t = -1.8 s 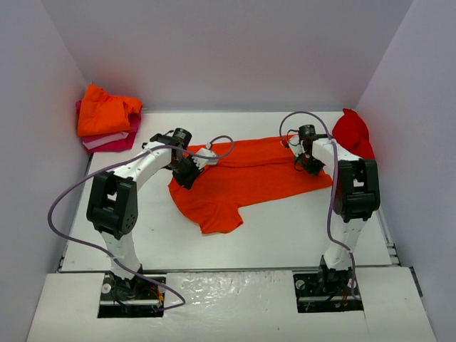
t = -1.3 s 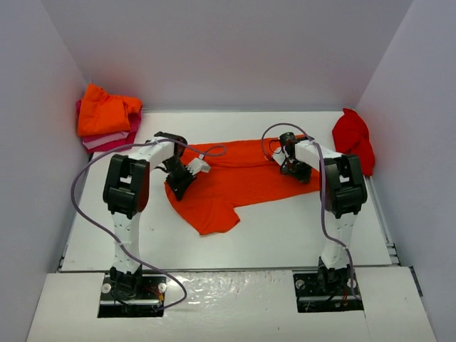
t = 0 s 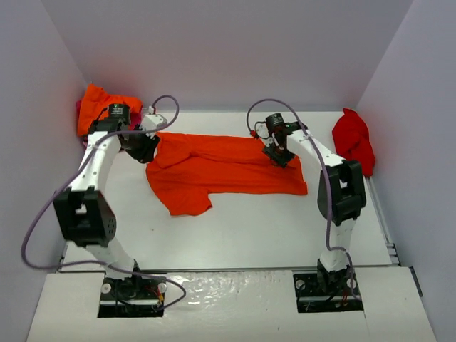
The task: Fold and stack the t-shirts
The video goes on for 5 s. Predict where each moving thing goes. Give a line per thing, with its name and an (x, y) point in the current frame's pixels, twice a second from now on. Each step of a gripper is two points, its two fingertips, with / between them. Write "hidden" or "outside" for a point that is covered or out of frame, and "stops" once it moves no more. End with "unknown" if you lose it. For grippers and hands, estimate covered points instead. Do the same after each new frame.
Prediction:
robot's left gripper: (148, 156)/(154, 161) (167, 217)/(168, 226) (171, 215)/(172, 225) (177, 208)/(178, 218) (179, 215)/(179, 216) (182, 180)/(185, 190) (175, 192)/(178, 201) (165, 211)/(166, 218) (171, 209)/(172, 215) (176, 213)/(177, 215) (175, 214)/(175, 215)
robot's right gripper: (285, 165)/(291, 158) (312, 148)/(326, 139) (312, 156)/(326, 147) (311, 159)/(324, 151) (310, 160)/(324, 151) (308, 162)/(322, 153) (308, 163)/(322, 154) (304, 165)/(318, 155) (303, 166)/(316, 157) (300, 172)/(313, 162) (300, 204)/(307, 191)

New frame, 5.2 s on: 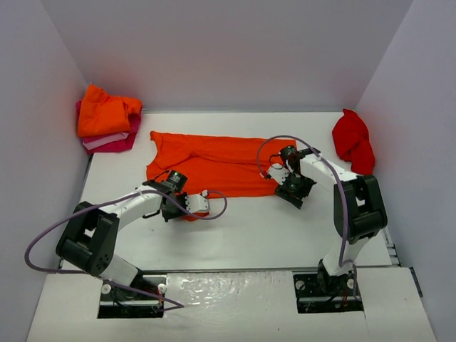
orange t-shirt: (219, 170) (219, 170) (219, 170) (220, 171) (223, 177) (222, 180) (220, 178) (220, 173) stops
robot's left gripper: (173, 214)/(173, 216) (170, 216)/(170, 218) (169, 217)/(170, 218) (169, 216)/(170, 217) (162, 217)/(163, 218) (159, 212)/(159, 214) (161, 183)/(161, 184) (158, 157)/(159, 158) (158, 153)/(159, 154) (148, 133)/(157, 143) (164, 149)/(164, 150)
robot's right gripper: (299, 207)/(305, 196) (293, 205)/(298, 194) (293, 203)/(298, 191) (301, 197)/(301, 195) (306, 203)/(306, 202) (307, 197)/(308, 196) (296, 170)/(296, 169) (298, 160)/(299, 159) (291, 157)/(292, 155) (289, 155)/(296, 144) (296, 140)/(297, 139)

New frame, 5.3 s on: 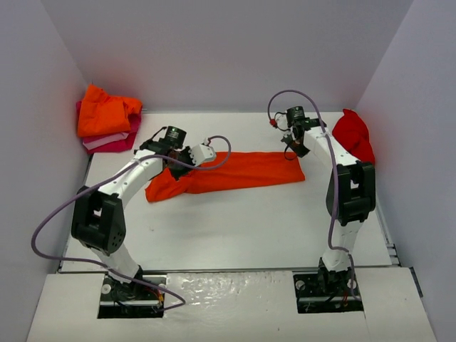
robot's left gripper: (185, 174)/(185, 175) (191, 179)/(191, 180) (184, 166)/(185, 167) (173, 135)/(174, 136) (160, 178)/(161, 179) (165, 195)/(166, 196) (149, 186)/(150, 187) (141, 193)/(141, 194) (145, 185)/(146, 186) (163, 186)/(163, 187) (169, 191)/(170, 192)
robot's right gripper: (304, 154)/(305, 153) (303, 154)/(304, 153) (302, 157)/(303, 156) (298, 160)/(299, 159) (282, 162)/(283, 161) (277, 165)/(278, 164) (294, 164)/(295, 163) (297, 164)/(298, 163) (297, 136)/(298, 135) (295, 144)/(296, 142) (301, 156)/(302, 155)

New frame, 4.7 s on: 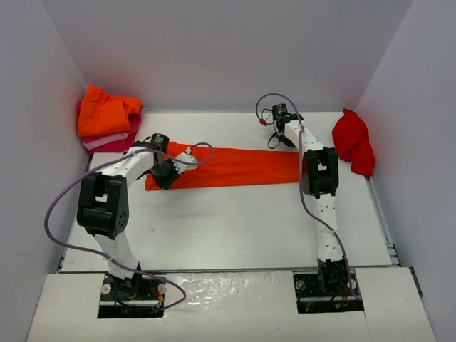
orange t-shirt: (224, 167) (223, 170) (214, 172) (210, 177) (205, 182) (202, 185) (204, 186) (215, 191) (221, 191) stops
robot's left gripper: (167, 188)/(168, 189) (168, 186)/(169, 187) (167, 161)/(168, 162) (167, 149)/(168, 150) (166, 141)/(170, 143) (159, 121)/(166, 125) (176, 148)/(180, 152) (201, 146)/(205, 153) (199, 134)/(209, 147) (130, 117)/(146, 123) (133, 130)/(151, 137)
robot's right gripper: (296, 145)/(297, 144) (303, 164)/(303, 163) (277, 203)/(277, 202) (249, 227)/(249, 225) (232, 247)/(231, 245) (250, 175)/(250, 173) (261, 176)/(261, 174) (262, 177)/(263, 175) (261, 173)/(262, 168) (274, 126)/(276, 122) (264, 138)/(266, 135)

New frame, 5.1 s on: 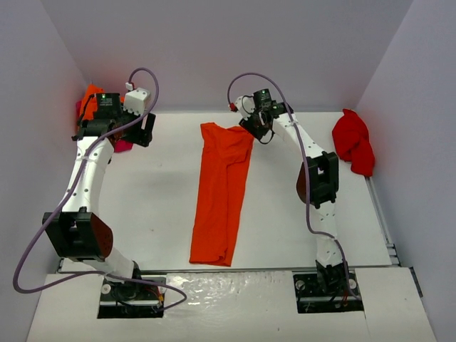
robot's left gripper: (135, 132)/(153, 138) (140, 145)/(157, 152) (141, 151)/(158, 158) (141, 152)/(158, 158) (141, 153)/(158, 160) (144, 154)/(160, 162) (196, 206)/(197, 222) (202, 228)/(199, 244) (215, 239)/(209, 261) (216, 248)/(211, 268) (217, 250)/(214, 269)
robot's right gripper: (255, 136)/(260, 130) (248, 133)/(256, 124) (244, 142)/(250, 135) (245, 144)/(250, 138) (247, 142)/(249, 140) (243, 147)/(256, 134) (278, 118)/(299, 104) (263, 147)/(271, 141) (243, 159)/(248, 153) (231, 173)/(235, 167) (232, 173)/(236, 167)

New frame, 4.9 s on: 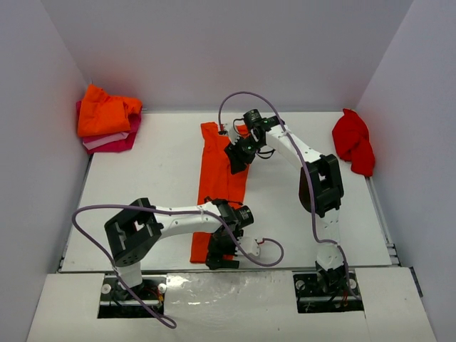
orange t-shirt: (222, 191) (222, 191) (222, 191) (220, 187) (223, 176) (226, 169) (228, 170) (226, 183) (229, 193) (231, 195) (233, 195)
robot's left gripper: (217, 249)/(213, 269) (217, 253)/(216, 271) (218, 251)/(216, 267) (217, 244)/(217, 260) (219, 222)/(220, 240) (221, 223)/(221, 240) (222, 226)/(223, 231) (222, 235)/(222, 237) (217, 247)/(217, 249) (228, 212)/(228, 215) (233, 201)/(232, 204)
robot's right gripper: (232, 173)/(236, 167) (232, 174)/(237, 166) (233, 173)/(234, 172) (227, 172)/(228, 171) (233, 155)/(235, 151) (235, 156)/(239, 151) (235, 166)/(238, 160) (237, 168)/(240, 162) (236, 186)/(237, 183) (241, 212)/(241, 209) (240, 197)/(242, 193)

